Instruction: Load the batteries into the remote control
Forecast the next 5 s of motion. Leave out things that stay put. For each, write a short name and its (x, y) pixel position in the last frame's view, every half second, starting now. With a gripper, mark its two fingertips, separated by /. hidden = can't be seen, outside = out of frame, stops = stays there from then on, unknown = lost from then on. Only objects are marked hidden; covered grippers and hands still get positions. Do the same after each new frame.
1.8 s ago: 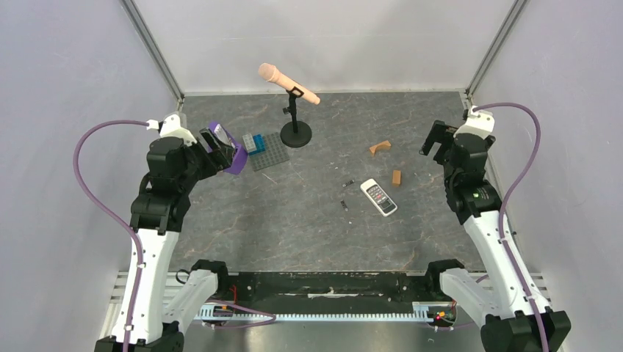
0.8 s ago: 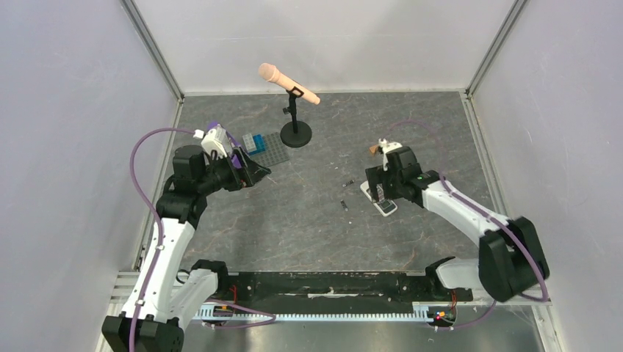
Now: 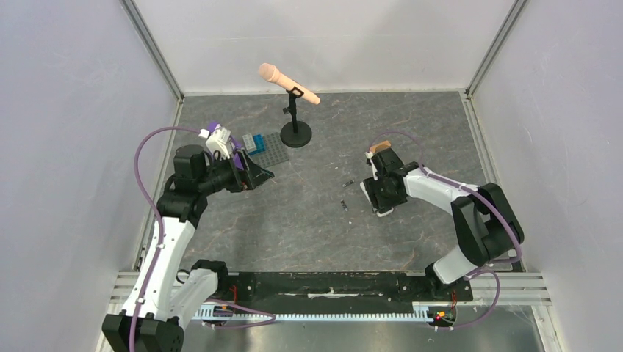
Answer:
white remote control: (377, 197) (358, 194) (311, 199) (303, 198) (298, 196) (301, 192) (290, 163) (272, 141) (269, 146) (269, 148) (266, 153)
robot's left gripper: (256, 176)/(272, 174) (260, 179)/(274, 175) (277, 187)/(287, 177) (287, 199)/(294, 195) (288, 199)/(293, 196) (291, 191)/(292, 189) (278, 165)/(277, 162) (261, 145)/(259, 141) (258, 150)/(256, 146) (258, 153)/(255, 150) (261, 165)/(250, 148)
robot's right gripper: (376, 210)/(391, 205) (358, 206)/(370, 203) (315, 215)/(323, 206) (305, 214)/(313, 202) (305, 215)/(313, 203) (306, 203)/(324, 180) (320, 182)/(333, 159) (289, 179)/(300, 155) (272, 162)/(280, 142) (268, 152)/(276, 134) (261, 148)/(267, 139)

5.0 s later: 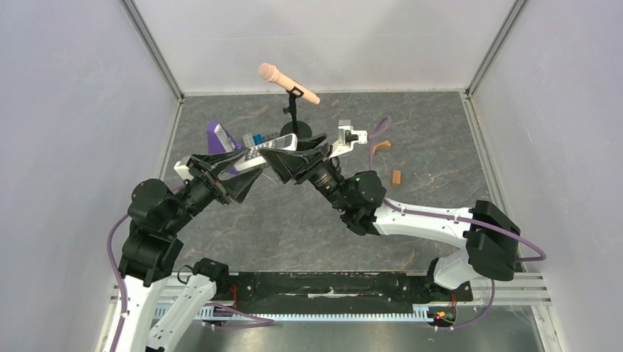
white remote control: (266, 153) (295, 148) (301, 165) (296, 183) (293, 180) (293, 180) (298, 172) (302, 168) (303, 168) (300, 174) (294, 190)
small white battery cover: hidden hidden hidden hidden hidden hidden (297, 191) (302, 188) (303, 190) (301, 196) (299, 211)
robot's left gripper: (261, 166)/(250, 147) (255, 178)/(251, 161) (251, 183)/(266, 192) (267, 189)/(279, 196) (284, 192)/(295, 200) (289, 193)/(291, 194) (300, 185)/(301, 185) (308, 180)/(308, 180) (305, 184)/(305, 184) stops
robot's right gripper: (261, 148)/(267, 139) (279, 134)/(293, 131) (298, 168)/(313, 164) (285, 178)/(299, 176) (281, 174)/(295, 174) (279, 175)/(296, 177) (313, 175)/(324, 173) (317, 176)/(318, 172) (311, 178)/(310, 176) (308, 183)/(308, 182) (304, 200)/(304, 199)

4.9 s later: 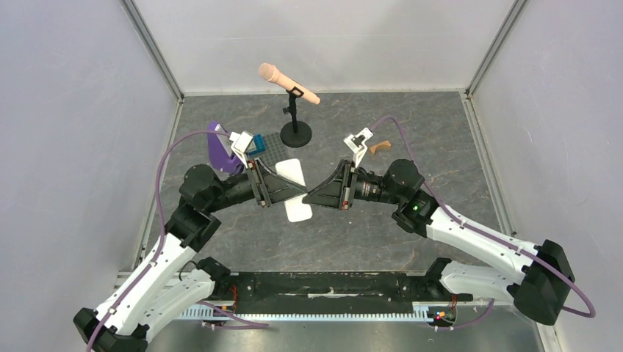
white remote control: (294, 191) (291, 190) (283, 174) (277, 167) (276, 172) (276, 175) (276, 175) (276, 174) (280, 178) (281, 177) (282, 172)
small white battery cover: (299, 211) (298, 211) (294, 193) (290, 184) (289, 187) (290, 190) (290, 190) (289, 190) (293, 194) (295, 194) (295, 188)
robot's left gripper: (305, 186)/(307, 188) (302, 184)/(303, 184) (289, 160)/(290, 159) (284, 157)/(285, 156) (282, 162)/(282, 160) (283, 166)/(283, 164) (279, 161)/(280, 160) (281, 164)/(281, 162) (286, 170)/(287, 168) (287, 173)/(288, 171) (289, 164)/(290, 162)
robot's right gripper: (304, 198)/(304, 197) (304, 198)/(306, 193) (301, 181)/(302, 182) (289, 178)/(289, 181) (290, 183)/(290, 184) (291, 187)/(291, 189) (287, 178)/(288, 185) (282, 183)/(283, 185) (289, 191)/(289, 193) (290, 193)/(290, 195) (295, 182)/(296, 187)

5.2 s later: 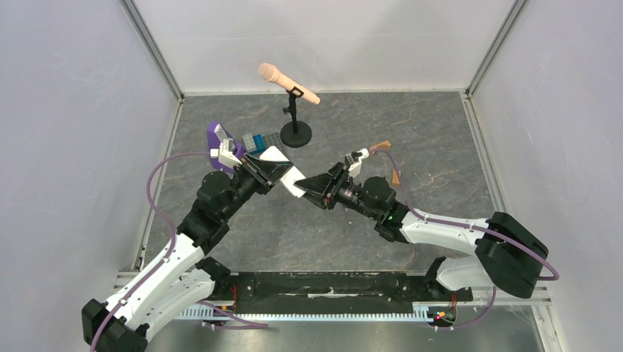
white remote control: (284, 171) (286, 172) (290, 172) (285, 174) (285, 174) (287, 173) (293, 171) (297, 165) (297, 166) (298, 170) (298, 178)
small white battery cover: (297, 188) (298, 189) (301, 191) (303, 183) (311, 181) (320, 184) (326, 186) hidden hidden hidden hidden
robot's left gripper: (290, 164)/(291, 162) (292, 165)/(294, 164) (293, 165)/(296, 164) (288, 167)/(291, 167) (286, 169)/(289, 169) (290, 171)/(293, 171) (301, 166)/(303, 166) (307, 158)/(308, 157) (307, 158)/(309, 158) (299, 162)/(303, 161) (302, 171)/(303, 171)
robot's right gripper: (296, 184)/(297, 190) (296, 186)/(298, 191) (298, 188)/(300, 192) (298, 180)/(298, 182) (335, 173)/(338, 175) (354, 198)/(360, 200) (324, 181)/(332, 180) (310, 185)/(308, 184) (307, 181)/(306, 181) (308, 186)/(308, 185) (309, 195)/(308, 194)

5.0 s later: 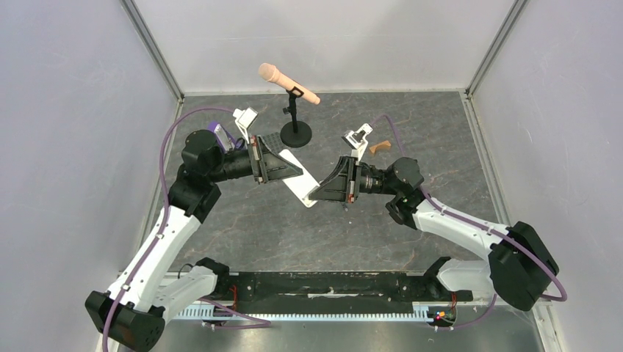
white remote control: (299, 178) (277, 174) (252, 174) (254, 174) (255, 174) (255, 174) (255, 174) (257, 171) (263, 166) (269, 161) (271, 159)
robot's left gripper: (302, 171)/(303, 171) (288, 169)/(290, 169) (251, 167)/(255, 167) (254, 167)/(258, 166) (255, 168)/(259, 167) (255, 167)/(258, 166) (254, 167)/(258, 166) (252, 167)/(256, 166) (267, 168)/(269, 166) (272, 151)/(271, 150) (269, 152)/(268, 151)
robot's right gripper: (309, 195)/(308, 194) (311, 186)/(316, 180) (336, 185)/(350, 178) (343, 185)/(350, 170) (345, 193)/(348, 180) (346, 189)/(346, 187) (347, 189)/(349, 182) (349, 186)/(350, 185) (338, 148)/(339, 147) (318, 151)/(319, 151) (296, 146)/(296, 146)

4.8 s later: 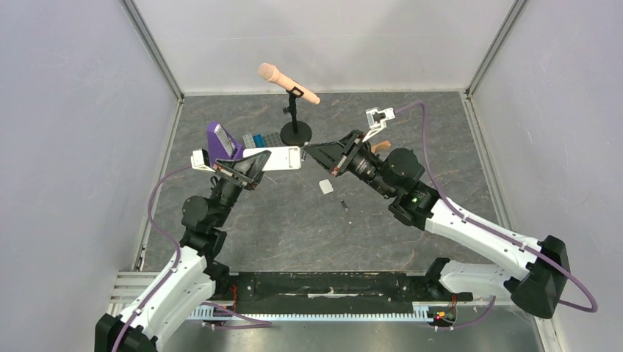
small dark battery: (305, 152) (298, 156) (291, 160) (288, 161) (287, 161) (286, 161) hidden hidden hidden (283, 162) (285, 165)
robot's right gripper: (305, 146)/(306, 145) (287, 152)/(288, 152) (290, 151)/(291, 151) (288, 154)/(289, 154) (285, 155)/(286, 154) (282, 155)/(285, 154) (281, 156)/(287, 155) (285, 154)/(289, 154) (281, 155)/(291, 154) (287, 150)/(309, 150) (284, 164)/(299, 173)

